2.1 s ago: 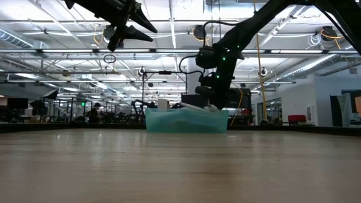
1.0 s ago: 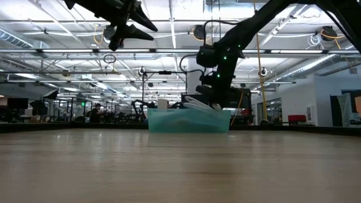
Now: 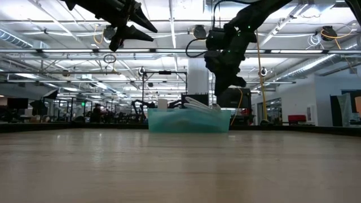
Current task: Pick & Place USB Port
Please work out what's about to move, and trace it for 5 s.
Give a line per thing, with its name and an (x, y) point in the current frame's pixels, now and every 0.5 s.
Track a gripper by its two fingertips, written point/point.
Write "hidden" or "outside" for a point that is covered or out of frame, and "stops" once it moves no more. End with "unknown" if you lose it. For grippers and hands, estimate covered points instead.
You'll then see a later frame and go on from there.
robot's left gripper: (154, 39)/(158, 31) (154, 39)/(158, 32) (154, 39)/(157, 32) (154, 40)/(157, 32) (154, 40)/(157, 32) (154, 40)/(157, 33) (156, 37)/(159, 29) (151, 52)/(153, 45) (175, 92)/(175, 92) (176, 102)/(176, 102) (167, 110)/(167, 110)
robot's right gripper: (219, 90)/(219, 90) (221, 98)/(221, 98) (217, 101)/(217, 101) (217, 103)/(217, 103) (218, 104)/(218, 104) (203, 67)/(203, 67) (209, 48)/(209, 48) (223, 51)/(223, 51) (227, 77)/(227, 77) (221, 102)/(221, 102) (222, 103)/(222, 103)

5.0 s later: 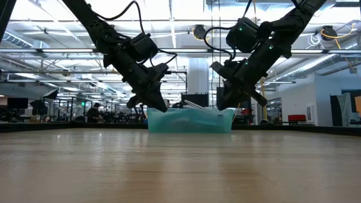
robot's left gripper: (167, 110)/(167, 110) (167, 109)/(167, 109) (166, 109)/(166, 109) (167, 108)/(167, 108) (180, 79)/(180, 79) (182, 79)/(182, 79) (181, 81)/(181, 81) (182, 83)/(182, 83) (179, 87)/(179, 87) (182, 80)/(182, 80) (195, 68)/(195, 68)
robot's right gripper: (222, 103)/(222, 103) (225, 103)/(225, 103) (226, 102)/(226, 102) (224, 101)/(224, 101) (207, 72)/(207, 72) (299, 83)/(299, 83) outside outside outside (225, 23)/(225, 23) (223, 23)/(223, 23)

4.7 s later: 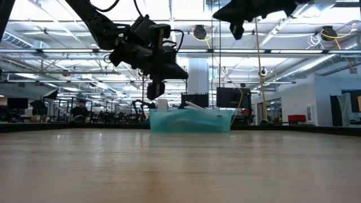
robot's left gripper: (185, 76)/(185, 76) (198, 68)/(198, 68) (199, 70)/(199, 70) (199, 70)/(199, 70) (199, 70)/(199, 70) (199, 70)/(199, 70) (199, 69)/(199, 69) (199, 69)/(199, 69) (176, 27)/(176, 27) outside outside
robot's right gripper: (215, 16)/(215, 16) (243, 32)/(243, 32) (276, 31)/(276, 31) (285, 47)/(285, 47) (288, 44)/(288, 44) (291, 41)/(291, 41) (293, 53)/(293, 53) stops

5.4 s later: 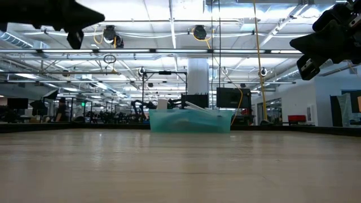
robot's left gripper: (105, 13)/(105, 13) (90, 28)/(90, 28) (91, 53)/(91, 53) (91, 68)/(91, 68) (92, 74)/(92, 74) (93, 72)/(93, 72) (94, 69)/(93, 69) stops

